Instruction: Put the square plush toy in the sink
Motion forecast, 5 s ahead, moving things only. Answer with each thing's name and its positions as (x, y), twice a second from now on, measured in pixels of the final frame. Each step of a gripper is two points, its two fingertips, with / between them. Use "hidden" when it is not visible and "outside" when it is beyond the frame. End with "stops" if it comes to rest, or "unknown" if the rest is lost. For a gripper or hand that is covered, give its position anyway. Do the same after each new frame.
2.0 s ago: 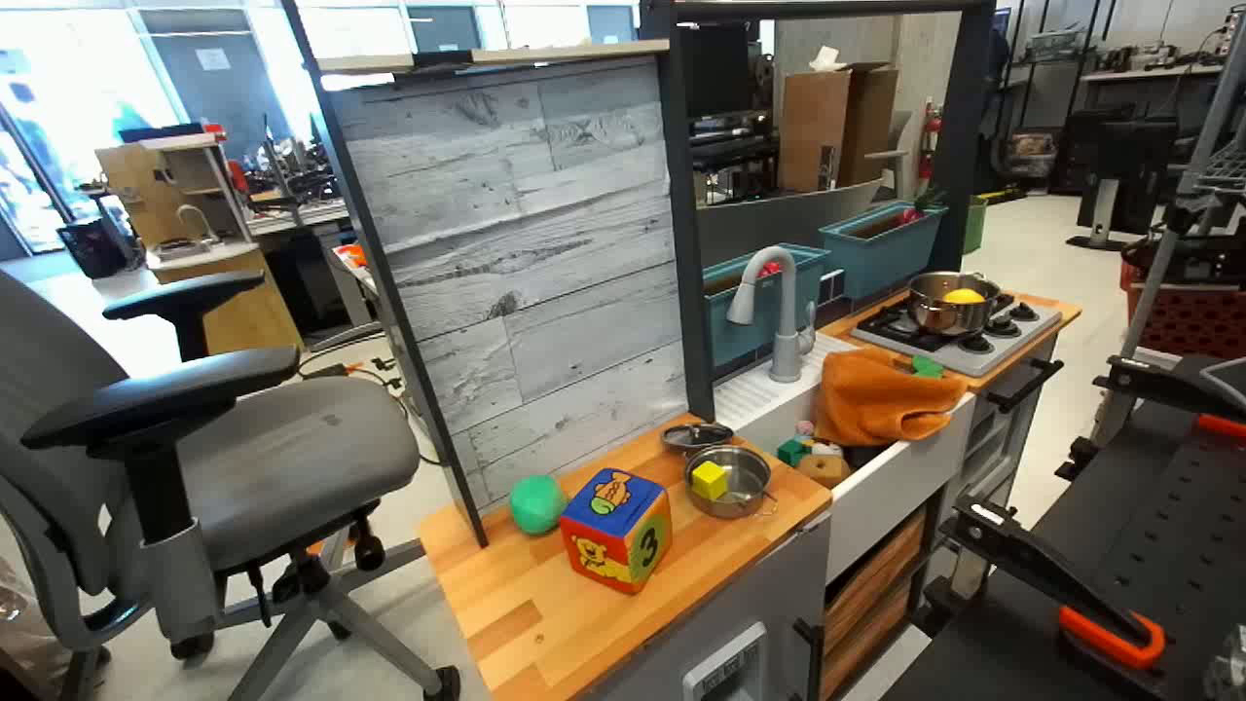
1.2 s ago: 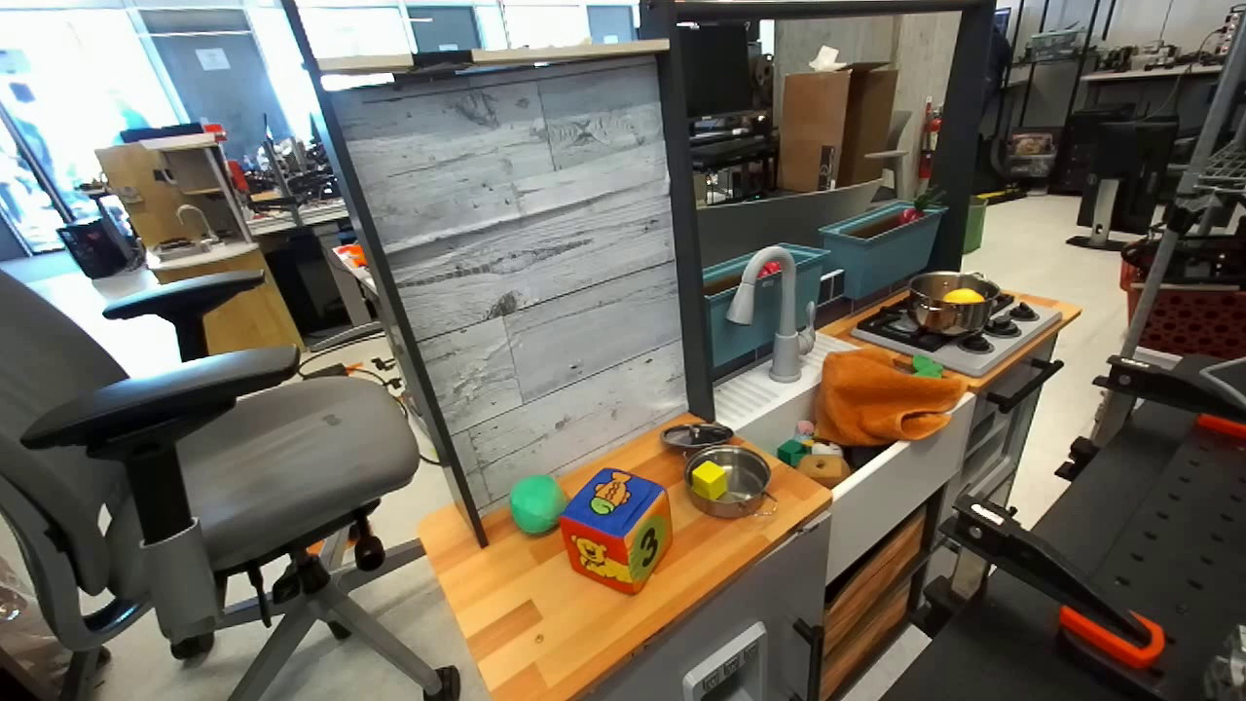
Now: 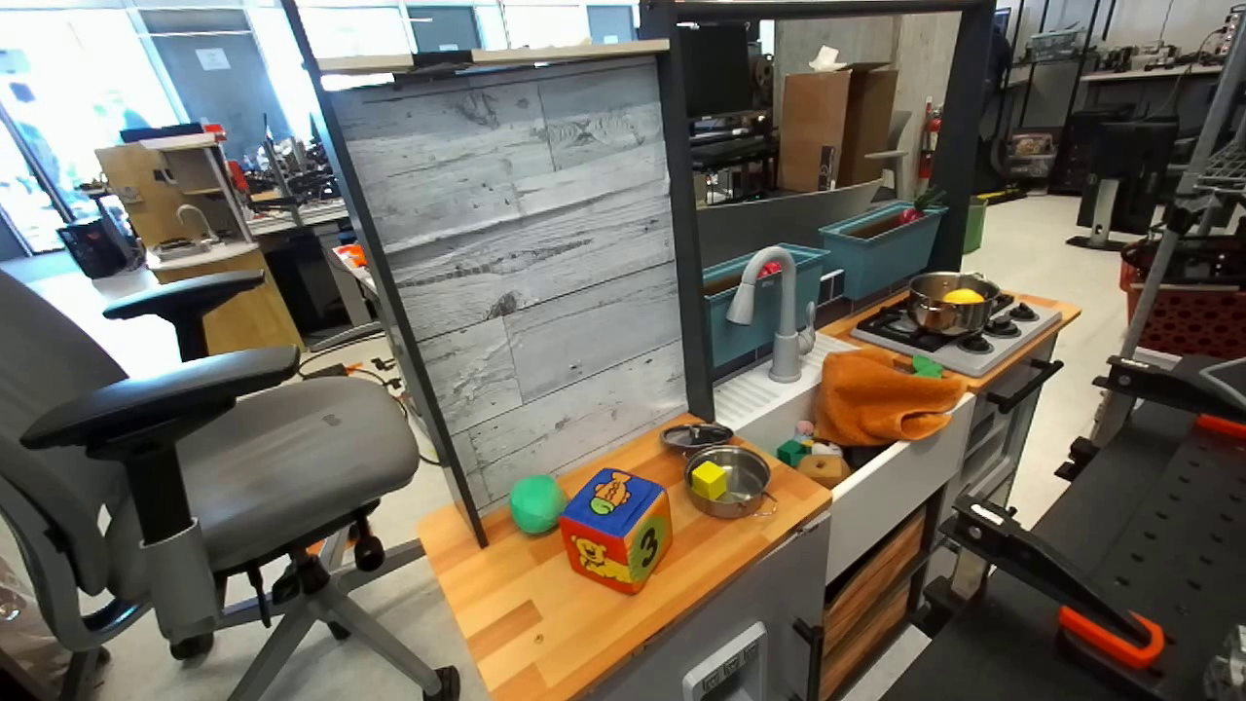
colorful plush cube: (615, 530) (615, 530) (615, 530) (615, 530) (615, 530) (615, 530) (615, 530) (615, 530) (613, 528) (586, 531) (555, 530)
gripper: outside (831, 147)/(735, 134) (721, 241)/(631, 258) (661, 334)/(581, 365) (661, 403)/(592, 446) (660, 431)/(593, 476) (666, 445)/(597, 494) (667, 465)/(600, 511) (659, 492)/(596, 535) (634, 505)/(608, 522) (596, 499)/(596, 499)

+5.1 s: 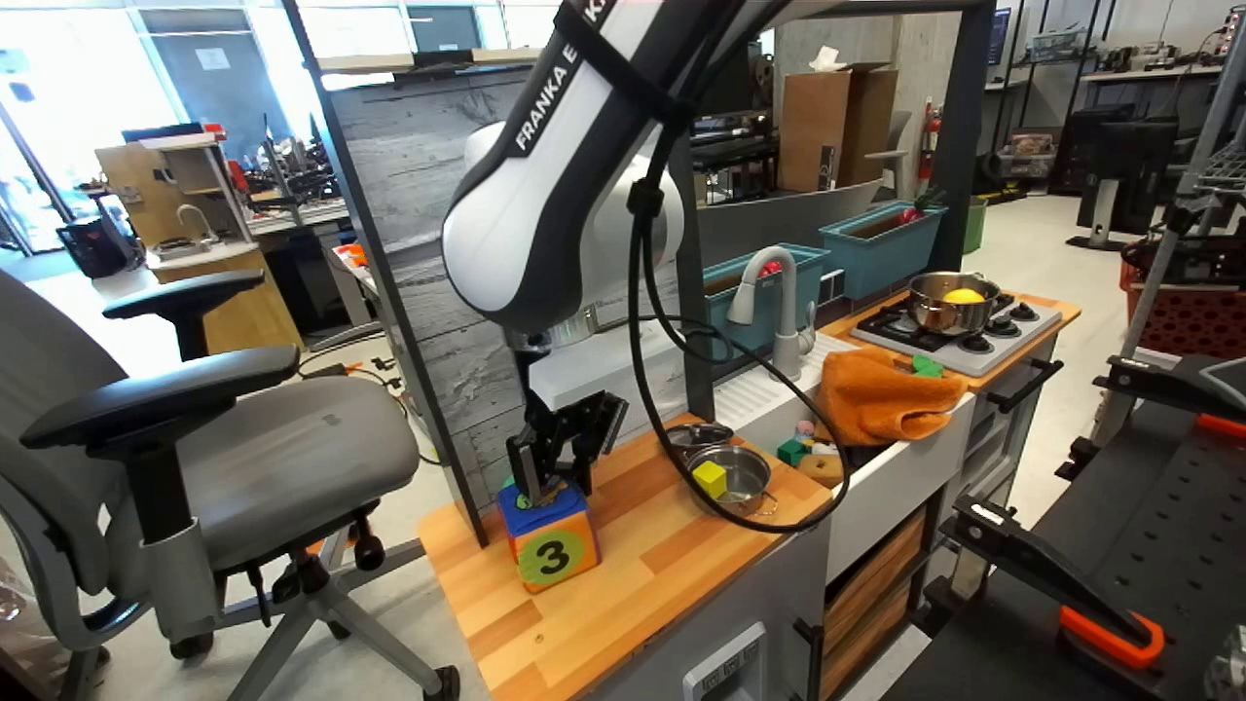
colorful plush cube: (547, 530) (547, 530) (547, 530) (547, 530) (547, 530) (547, 530) (546, 530) (535, 533) (523, 529) (540, 505) (577, 445)
gripper: (586, 490)/(586, 490) (577, 449)/(577, 449) (608, 439)/(585, 452) (625, 432)/(565, 464) (624, 455)/(555, 489) (593, 460)/(521, 493) (591, 485)/(521, 517) (570, 505)/(515, 531) (544, 511)/(524, 520) (546, 510)/(536, 514) (582, 423)/(574, 426)

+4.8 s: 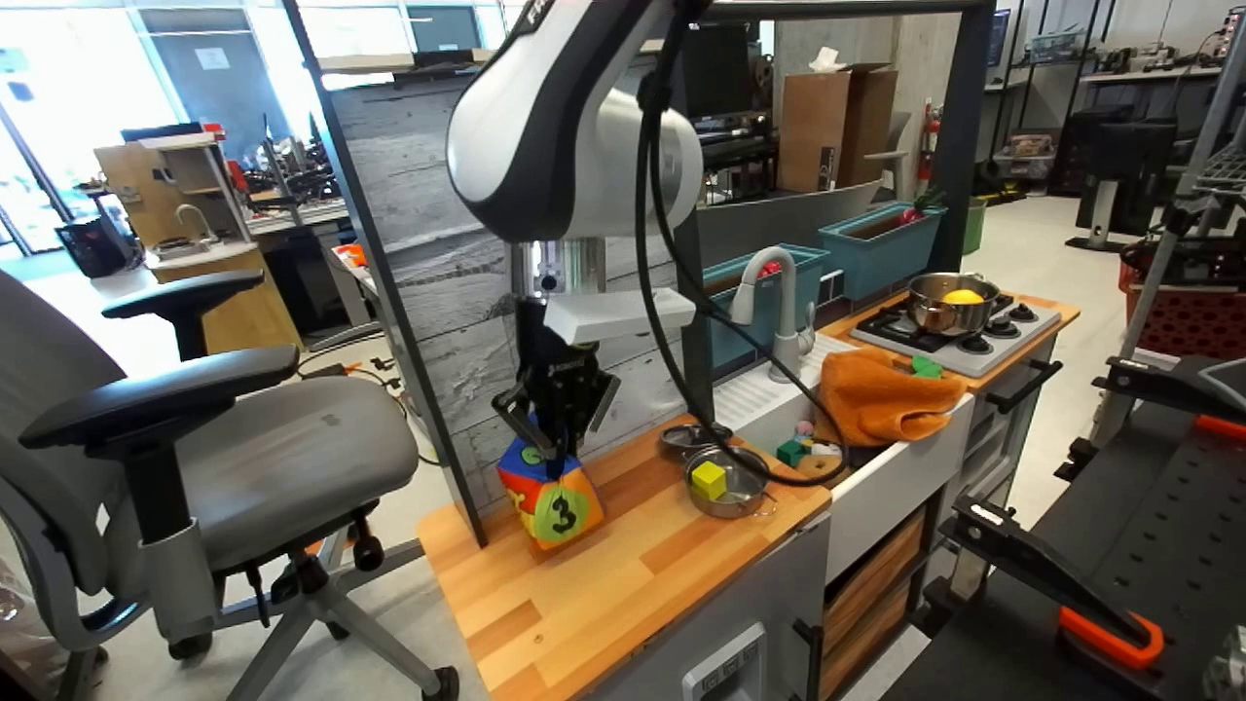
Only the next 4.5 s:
colorful plush cube: (551, 491) (617, 380) (695, 332) (752, 312) (792, 298) (808, 300) (847, 304) (834, 352) (818, 400) (792, 427)
green ball: hidden (576, 464) (599, 471) (619, 471) stops
gripper: (569, 472)/(561, 475) (638, 365)/(630, 367) (714, 320)/(706, 320) (766, 299)/(757, 298) (805, 284)/(798, 283) (814, 289)/(807, 287) (861, 285)/(853, 284) (844, 333)/(835, 334) (834, 348)/(798, 352) (850, 329)/(778, 338)

